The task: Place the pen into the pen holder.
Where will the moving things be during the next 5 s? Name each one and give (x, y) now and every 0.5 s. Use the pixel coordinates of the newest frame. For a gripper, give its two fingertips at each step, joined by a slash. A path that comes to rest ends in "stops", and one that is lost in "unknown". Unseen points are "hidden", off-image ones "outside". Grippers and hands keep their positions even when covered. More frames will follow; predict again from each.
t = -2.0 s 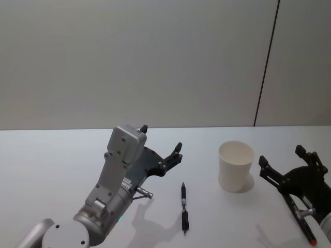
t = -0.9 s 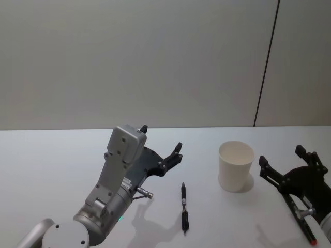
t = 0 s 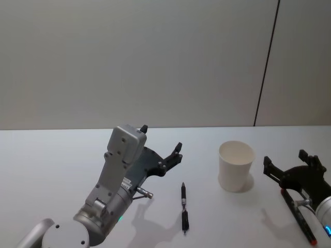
black marker with red ends: (298, 217) (298, 217) (298, 217) (298, 217) (298, 217) (298, 217) (297, 214) (295, 195) (291, 168) (288, 141) (270, 130)
right gripper: (266, 158)/(302, 151) (277, 172)/(312, 166) (283, 189)/(318, 182) (284, 202)/(317, 195) (285, 208)/(311, 205) (290, 210)/(304, 208) (292, 207)/(300, 205) (290, 190)/(299, 188) (287, 165)/(296, 162) (284, 139)/(294, 136) (265, 128)/(275, 125)

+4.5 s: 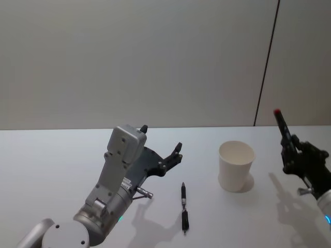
black marker with red ends: (288, 141) (270, 130) (251, 119) (243, 129) (237, 145) (232, 159) (231, 164) stops
right gripper: (284, 139)/(294, 136) (265, 128)/(275, 125) (246, 117)/(255, 113) (234, 119)/(246, 113) (224, 124)/(239, 116) (218, 127)/(240, 116) (217, 122)/(245, 110) (222, 109)/(252, 98) (238, 109)/(270, 101) (261, 119)/(294, 116) (282, 130)/(315, 130)

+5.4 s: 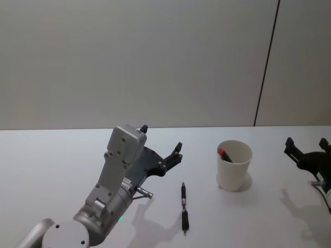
black ballpoint pen: (185, 208) (185, 208) (185, 208) (185, 208) (185, 208) (185, 208) (185, 208) (185, 208) (184, 208) (181, 206) (177, 196)
left gripper: (145, 126)/(180, 144) (145, 127)/(180, 144) (149, 135)/(183, 151) (152, 144)/(185, 158) (158, 155)/(190, 167) (165, 170)/(196, 182) (170, 184)/(200, 195) (172, 195)/(196, 203) (177, 198)/(191, 203) (176, 196)/(186, 200) (174, 188)/(182, 191)

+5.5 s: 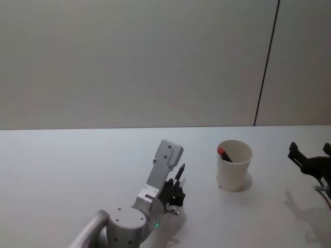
black ballpoint pen: (173, 187) (168, 160) (169, 135) (180, 120) (192, 106) (213, 110) (225, 117) (230, 121) stops
left gripper: (172, 180)/(178, 182) (167, 154)/(173, 157) (169, 133)/(174, 135) (178, 116)/(185, 120) (189, 102)/(197, 108) (209, 105)/(216, 115) (222, 113)/(228, 123) (226, 117)/(232, 127) stops
right gripper: (293, 143)/(327, 144) (293, 143)/(327, 144) (293, 143)/(327, 144) (293, 143)/(327, 144) (293, 143)/(327, 144) (286, 141)/(320, 140) (276, 136)/(308, 132) (270, 135)/(298, 125) (271, 134)/(294, 120) (273, 134)/(292, 114) (276, 133)/(289, 109)

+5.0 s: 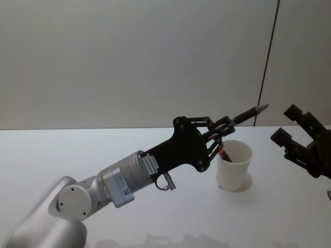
black ballpoint pen: (232, 123) (232, 123) (232, 123) (232, 123) (230, 122) (229, 121) (232, 115) (245, 105) (260, 95) (267, 96) (264, 104)
left gripper: (228, 118)/(234, 129) (228, 118)/(234, 129) (228, 118)/(234, 129) (228, 118)/(234, 129) (228, 117)/(235, 130) (226, 110)/(239, 136) (222, 102)/(244, 145) (221, 101)/(244, 146) stops
right gripper: (276, 133)/(289, 109) (264, 129)/(279, 103) (245, 118)/(265, 98) (241, 115)/(252, 102) (238, 113)/(245, 104) (235, 111)/(243, 102) (238, 106)/(246, 97) (252, 94)/(261, 86) (267, 84)/(277, 77) (273, 84)/(283, 79) (268, 91)/(277, 87)

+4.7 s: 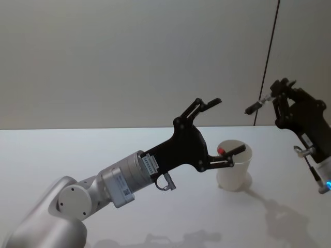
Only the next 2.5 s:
black ballpoint pen: (269, 98) (260, 109) (251, 120) hidden hidden hidden
right gripper: (275, 84)/(284, 80) (263, 95)/(272, 92) (252, 106)/(260, 104) (242, 112)/(257, 109) (232, 117)/(257, 113) (226, 120)/(257, 115)

